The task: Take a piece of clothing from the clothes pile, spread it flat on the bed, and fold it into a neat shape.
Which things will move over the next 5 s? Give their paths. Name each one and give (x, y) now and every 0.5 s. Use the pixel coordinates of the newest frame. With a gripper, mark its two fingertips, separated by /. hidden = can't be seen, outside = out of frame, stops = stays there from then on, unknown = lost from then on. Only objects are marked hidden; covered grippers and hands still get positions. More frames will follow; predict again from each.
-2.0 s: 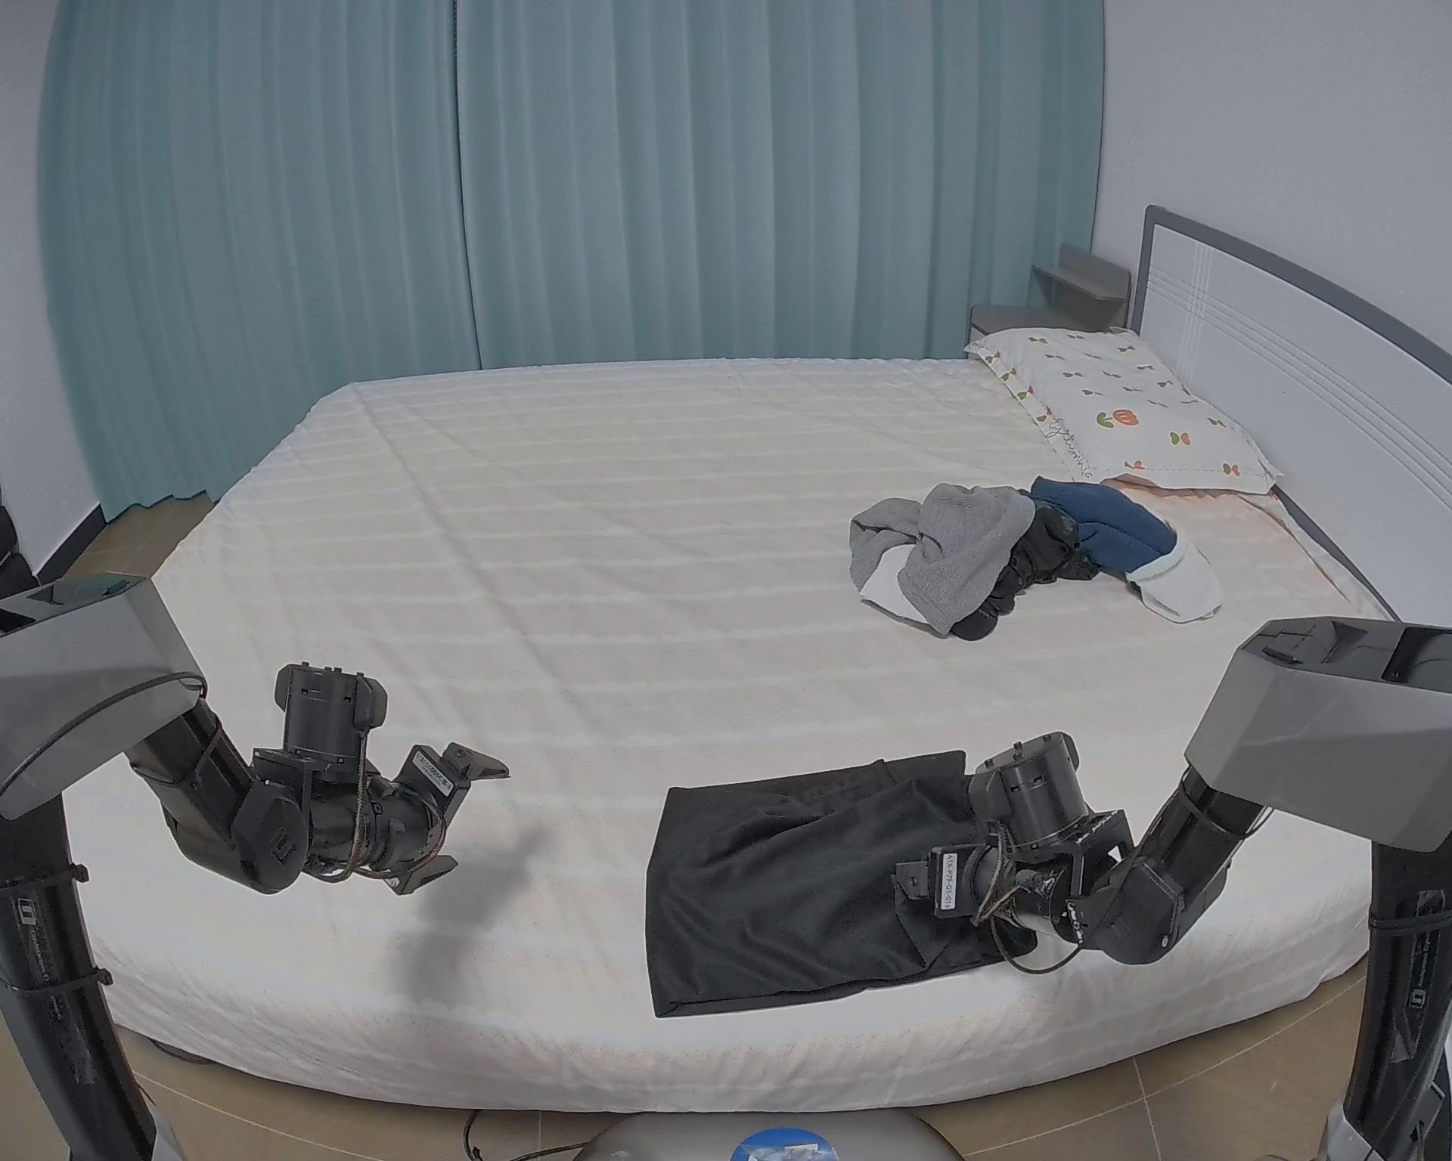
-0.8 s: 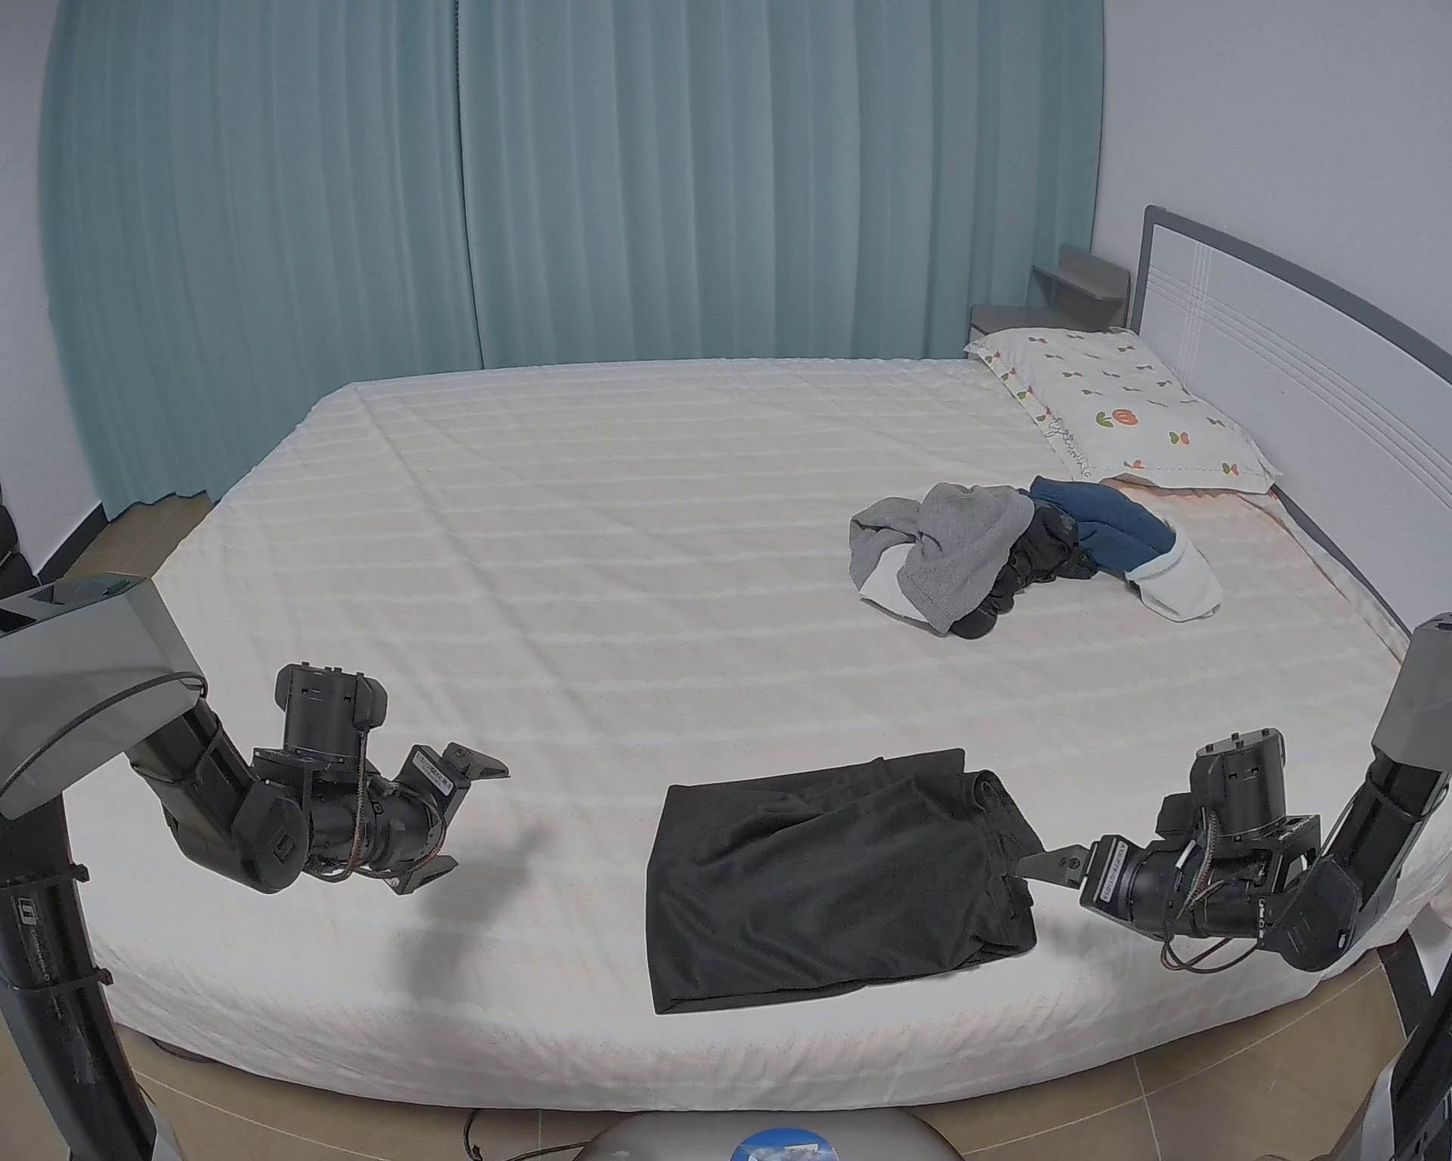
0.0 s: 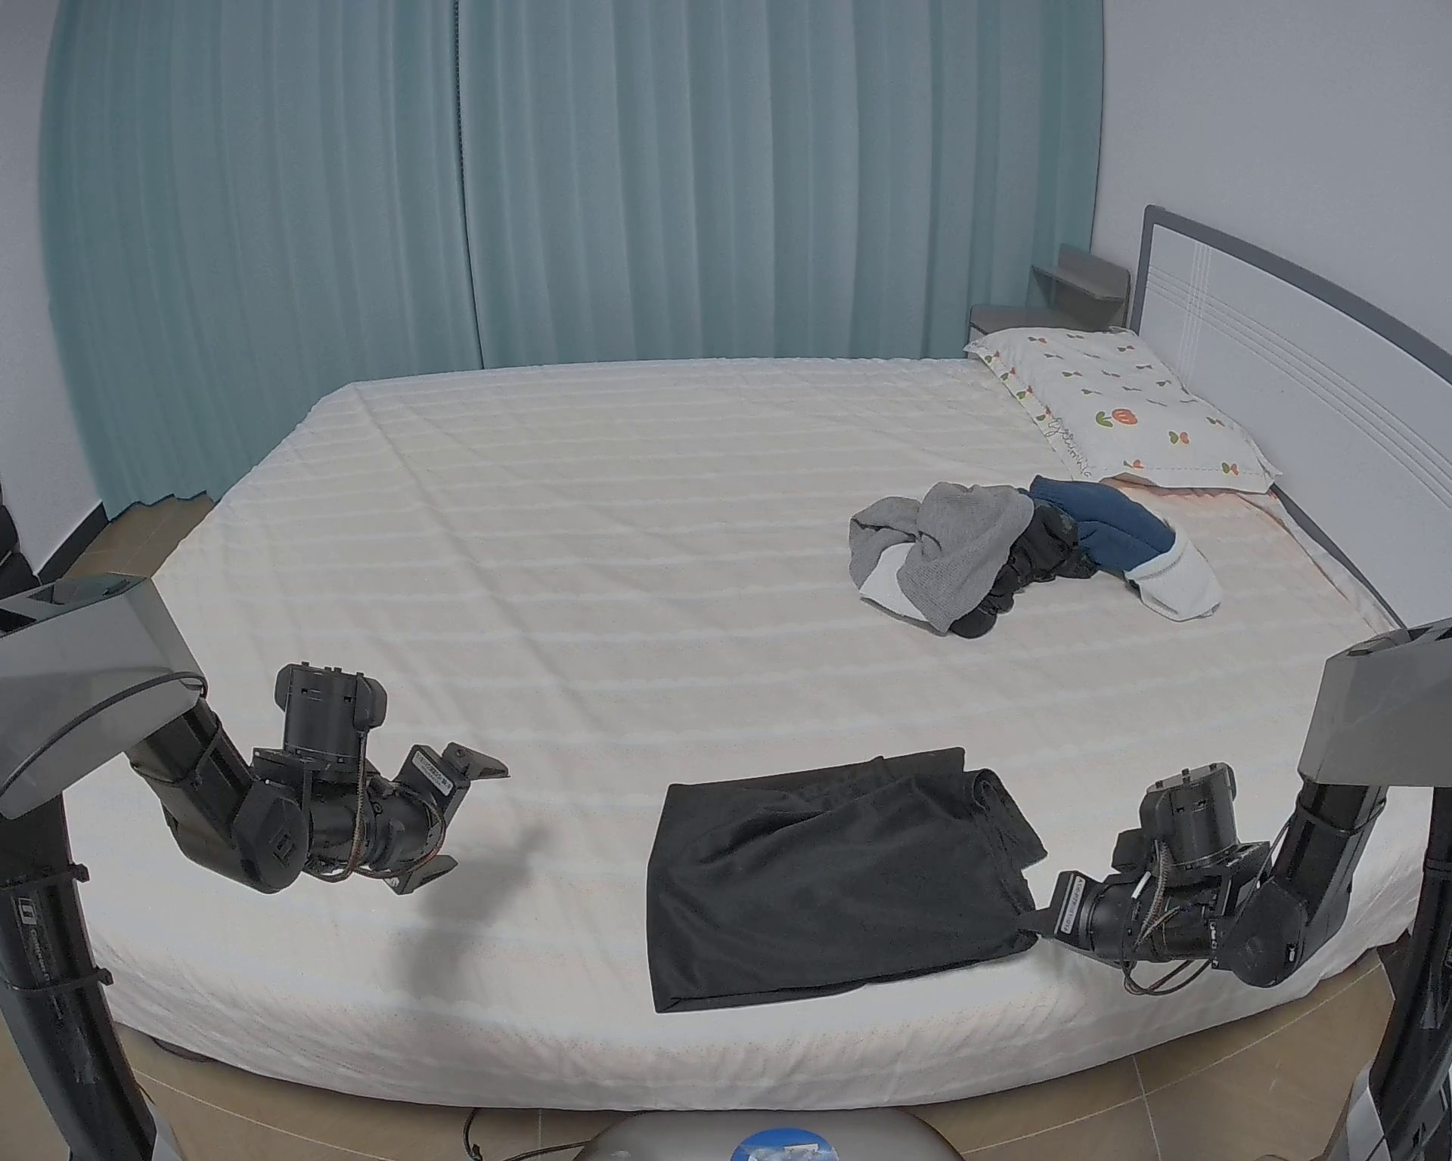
black trousers: (835, 880) (844, 880) (845, 889) (849, 910) (852, 923) (853, 923) (853, 923) (853, 923) (853, 922) stops
robot's left gripper: (454, 860)/(503, 774) (453, 859)/(503, 772) (449, 860)/(500, 775) (452, 864)/(503, 779) (453, 863)/(504, 778) (484, 845)/(539, 762) (597, 806)/(672, 742) (640, 824)/(722, 774) (654, 835)/(720, 802) (660, 813)/(665, 810) (643, 810)/(648, 808)
robot's right gripper: (1026, 911)/(1029, 913) (1032, 913)/(1058, 925) (1020, 794)/(1085, 835) (954, 763)/(1020, 805) (994, 783)/(997, 786) (1024, 777)/(1027, 781) (1019, 782)/(1022, 785) (1018, 786)/(1021, 789) (1018, 786)/(1021, 789) (1019, 767)/(1021, 770) (1010, 758)/(1013, 761)

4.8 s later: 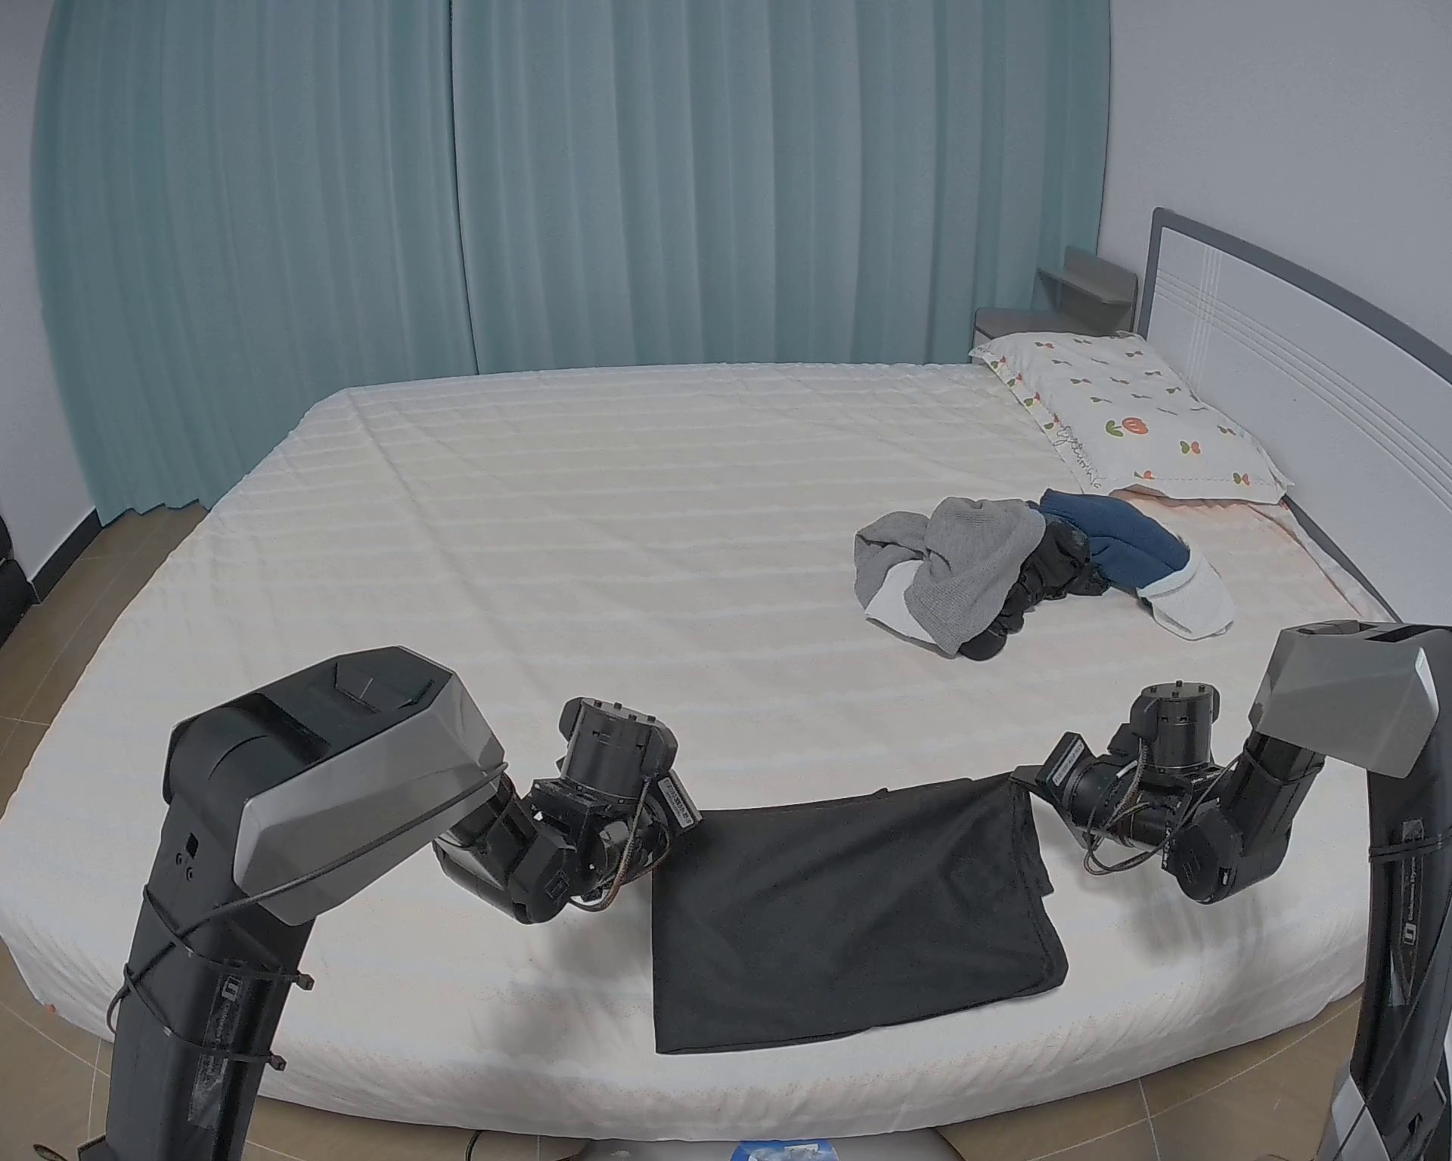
black trousers: (849, 914) (844, 912) (844, 914) (844, 914) (844, 914) (845, 914) (849, 914) (852, 914) (853, 909) (851, 883) (851, 862)
robot's left gripper: (650, 810)/(655, 807) (642, 812)/(647, 809) (623, 823)/(665, 800) (596, 842)/(677, 790) (570, 832)/(648, 775) (570, 831)/(648, 774) (570, 830)/(648, 773) (567, 829)/(645, 771) (567, 824)/(646, 765) (607, 850)/(686, 786) (625, 858)/(713, 807)
robot's right gripper: (1018, 763)/(1021, 767) (1004, 758)/(1006, 761) (981, 751)/(1012, 789) (993, 820)/(1050, 865) (972, 917)/(1041, 936) (1015, 941)/(1040, 945) (1043, 953)/(1047, 954) (1053, 956)/(1057, 957) (1028, 907)/(1102, 918) (1039, 828)/(1095, 877) (1035, 828)/(1079, 882)

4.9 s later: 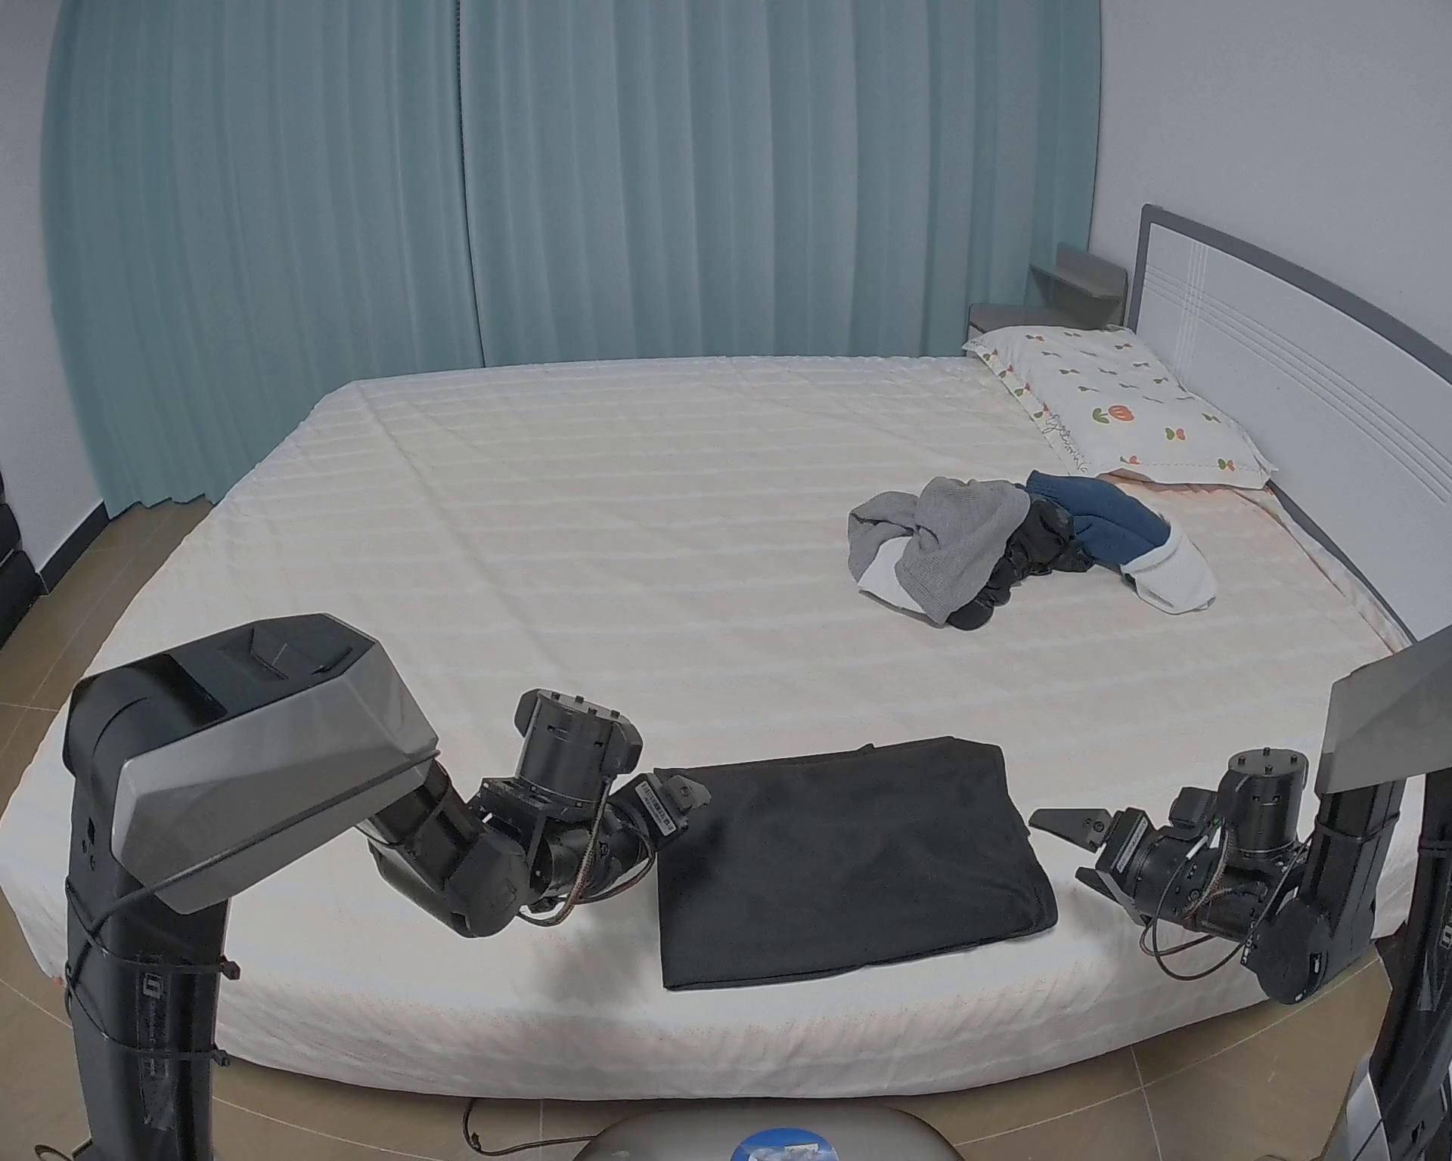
black trousers: (851, 862) (851, 862) (851, 862) (849, 860) (845, 861) (840, 863) (828, 866) (805, 872) (791, 880) (790, 893) (789, 896)
robot's left gripper: (618, 855)/(704, 799) (648, 862)/(737, 814) (646, 864)/(736, 819) (686, 845)/(692, 842) (675, 852)/(680, 849) (662, 843)/(667, 840) (645, 842)/(651, 838) (615, 847)/(620, 843) (603, 855)/(608, 852) (599, 871)/(612, 863) (555, 887)/(643, 830)
robot's right gripper: (1038, 810)/(1082, 864) (1030, 843)/(1070, 902) (1029, 845)/(1069, 905) (1029, 846)/(1069, 906) (1030, 847)/(1070, 906) (1029, 848)/(1069, 907) (1033, 842)/(1073, 903) (1038, 840)/(1075, 903) stops

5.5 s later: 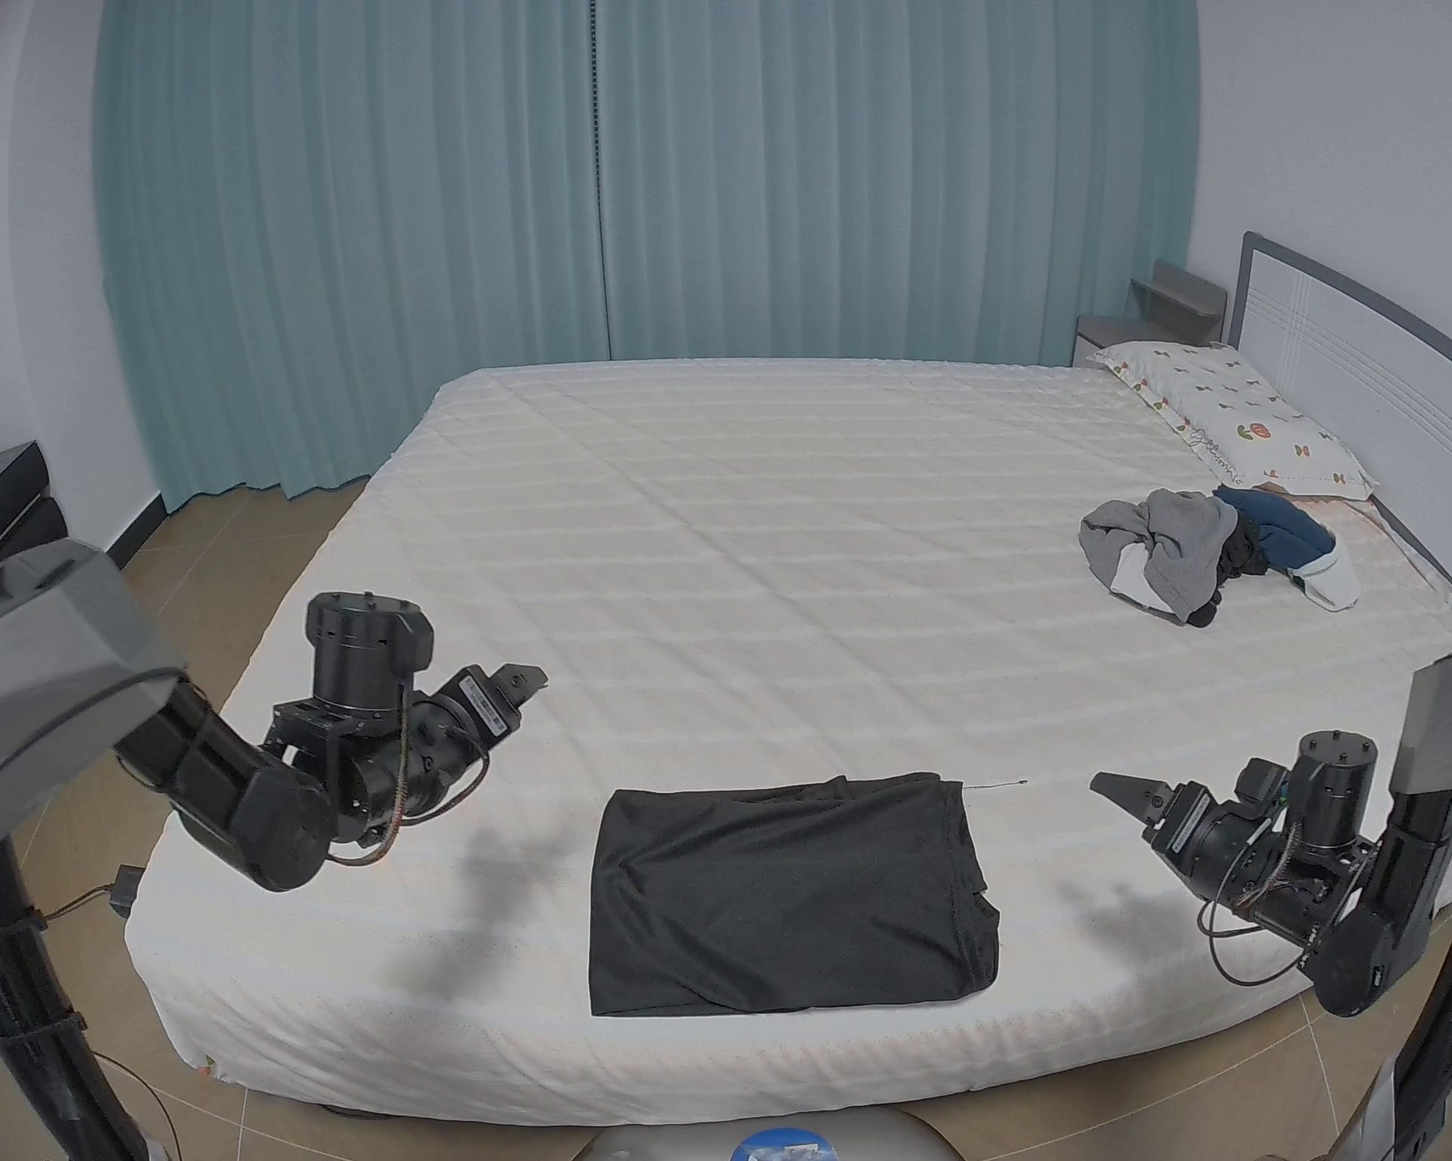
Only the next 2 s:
robot's left gripper: (450, 748)/(534, 678) (300, 676)/(396, 605) (106, 688)/(200, 629) outside outside/(35, 924)
robot's right gripper: (1105, 769)/(1153, 821) (1234, 707)/(1283, 745) (1328, 840)/(1379, 839) (1395, 940)/outside (1386, 954)/outside

